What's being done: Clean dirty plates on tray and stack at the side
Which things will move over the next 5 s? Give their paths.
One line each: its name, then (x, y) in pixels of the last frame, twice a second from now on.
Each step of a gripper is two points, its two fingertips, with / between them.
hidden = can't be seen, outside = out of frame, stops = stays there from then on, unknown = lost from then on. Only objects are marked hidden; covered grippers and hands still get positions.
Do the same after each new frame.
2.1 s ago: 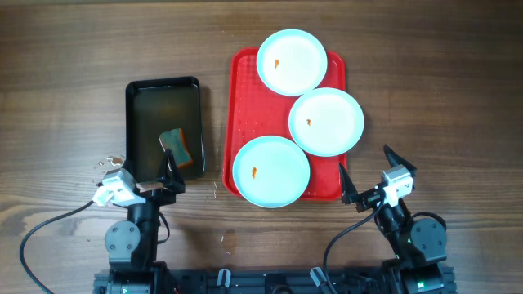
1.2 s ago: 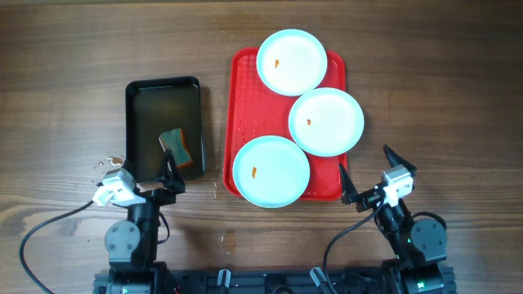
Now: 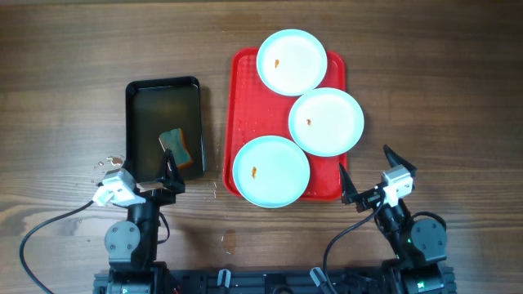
green and orange sponge: (176, 149) (176, 149) (176, 149) (176, 150) (176, 152) (176, 153) (176, 152) (174, 150) (175, 148) (181, 130) (205, 125)
robot's left gripper: (131, 160)/(167, 151) (139, 148)/(178, 149) (133, 131)/(174, 120) (142, 148)/(167, 135) (165, 142)/(174, 138) (173, 145)/(173, 145) (166, 152)/(180, 147) (174, 144)/(174, 144) (172, 149)/(180, 147) (177, 149)/(177, 149) (222, 116)/(222, 116)
robot's right gripper: (341, 163)/(383, 147) (336, 172)/(375, 145) (329, 128)/(366, 113) (310, 144)/(340, 145) (305, 147)/(336, 148) (305, 145)/(336, 146) (305, 145)/(335, 146) (305, 144)/(335, 145) (305, 143)/(335, 145) (319, 138)/(348, 142) (310, 166)/(326, 169)

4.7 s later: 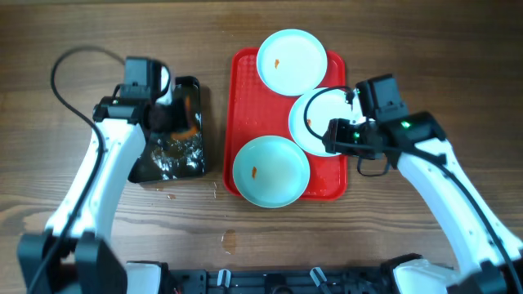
green and orange sponge: (183, 119) (216, 128) (232, 134) (242, 139) (259, 150) (268, 155) (256, 155) (234, 150) (184, 140) (169, 146) (167, 150)
light blue plate: (271, 171) (271, 171) (271, 171) (272, 170) (276, 162) (277, 160) (274, 159) (274, 160) (280, 160) (297, 156) (294, 155)
light blue plate: (326, 122) (326, 122) (326, 122) (327, 121) (334, 116) stops
robot's left gripper: (181, 118)/(181, 118) (228, 124)/(228, 124) (235, 134)/(235, 134) (238, 136)/(238, 136) (257, 149)/(257, 149) (270, 156)/(270, 156) (254, 156)/(255, 156) (232, 150)/(232, 150) (179, 131)/(179, 131) (162, 145)/(162, 145) (163, 145)/(163, 145)
robot's right gripper: (324, 140)/(346, 143) (304, 178)/(319, 180) (306, 170)/(316, 171) (308, 175)/(311, 175) (311, 166)/(311, 166) (311, 166)/(311, 166) (310, 166)/(310, 166) (309, 167)/(309, 167) (315, 165)/(315, 165) (326, 141)/(327, 140) (322, 125)/(323, 125)

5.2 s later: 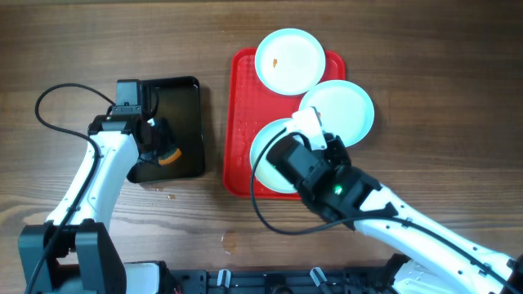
light blue plate: (287, 156) (278, 158) (280, 152) (289, 135) (294, 123) (297, 118) (295, 131) (365, 104) (431, 104) (427, 109) (423, 115)
robot's left gripper: (163, 145)/(163, 145) (156, 149)/(180, 139) (151, 152)/(187, 138) (151, 152)/(187, 138) (151, 152)/(187, 138) (151, 152)/(187, 138) (151, 152)/(187, 138) (151, 152)/(187, 138) (151, 152)/(187, 138) (151, 152)/(187, 138) (164, 159)/(199, 144)
robot's right gripper: (316, 138)/(326, 134) (310, 149)/(328, 148) (310, 161)/(311, 161) (332, 130)/(333, 130) (334, 112)/(335, 112) (332, 109)/(332, 109) (314, 134)/(314, 134) (419, 118)/(419, 118) (454, 134)/(454, 135) (407, 119)/(419, 130) (373, 109)/(388, 112)

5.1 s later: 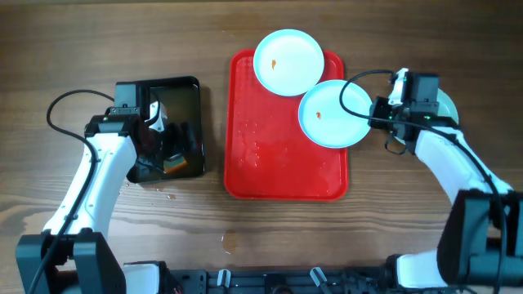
green and orange sponge: (172, 156) (172, 156) (172, 156) (174, 156) (175, 158) (175, 156) (174, 149) (236, 127) (302, 145) (292, 145) (283, 144)
light blue plate: (337, 114) (328, 126) (312, 141) (305, 141) (304, 141) (304, 141) (303, 142) (303, 142) (303, 143) (299, 143) (296, 144)
robot's left gripper: (165, 159)/(199, 144) (166, 159)/(200, 144) (161, 159)/(196, 145) (169, 157)/(190, 150) (171, 157)/(177, 155) (164, 158)/(180, 153) (175, 141)/(175, 141) (260, 118)/(260, 118) (305, 144)/(305, 144) (285, 142)/(285, 142) (281, 140)/(281, 140)
robot's right gripper: (372, 109)/(386, 112) (369, 136)/(370, 136) (342, 142)/(343, 143) (341, 143)/(341, 143) (340, 143)/(341, 143) (340, 143)/(340, 143) (340, 143)/(340, 143) (340, 143)/(340, 143) (340, 143)/(340, 143) (340, 144)/(340, 144) (332, 147)/(334, 147)

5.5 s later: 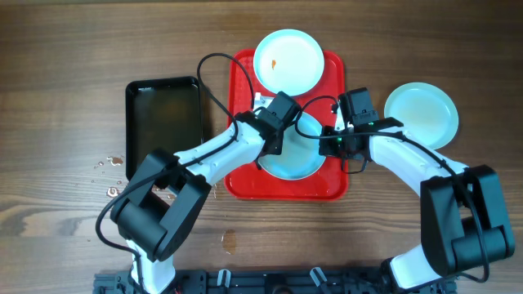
green and orange sponge: (274, 143) (226, 135) (172, 139) (173, 150) (175, 153) (182, 148) (211, 137) (273, 142) (271, 151) (242, 142) (182, 135)
light blue plate: (292, 145) (295, 142) (302, 132) (307, 121) (305, 126) (299, 140) (297, 146) (293, 154) (293, 154) (291, 155) (301, 140)
robot's left gripper: (259, 139)/(259, 139) (207, 130)/(207, 130) (168, 142)/(168, 142) (169, 144)/(174, 142) (164, 146)/(180, 140) (176, 150)/(177, 150) (216, 123)/(216, 123) (281, 141)/(281, 141) (264, 149)/(264, 149) (239, 132)/(239, 132) (166, 126)/(167, 126)
robot's right gripper: (326, 147)/(327, 147) (328, 148)/(329, 148) (340, 124)/(340, 124) (342, 115)/(343, 115) (339, 117)/(339, 117) (342, 130)/(342, 130) (334, 141)/(334, 141) (330, 152)/(330, 152) (329, 154)/(329, 154) (329, 157)/(329, 157) (333, 134)/(333, 134)

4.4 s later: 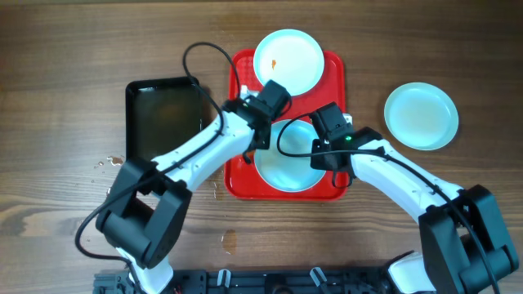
green and orange sponge: (254, 144) (194, 136) (161, 139) (165, 148) stops
light blue plate: (422, 116) (422, 116) (422, 116) (422, 116) (422, 116) (422, 116) (423, 116) (429, 114) stops
light blue plate: (291, 155) (297, 145) (312, 126) (320, 120) (322, 119) (322, 119) (319, 127) (330, 133) (333, 136) (333, 130) (400, 100)
robot's left gripper: (244, 136)/(245, 136) (178, 128)/(179, 128) (159, 139)/(161, 139) (146, 146)/(180, 130) stops
robot's right gripper: (328, 157)/(329, 157) (329, 144)/(329, 144) (339, 115)/(339, 115) (336, 111)/(336, 111) (337, 111)/(338, 111) (337, 111)/(338, 111) (342, 113)/(343, 113) (451, 114)/(451, 114) (375, 134)/(391, 144) (362, 136)/(362, 136) (434, 126)/(434, 126)

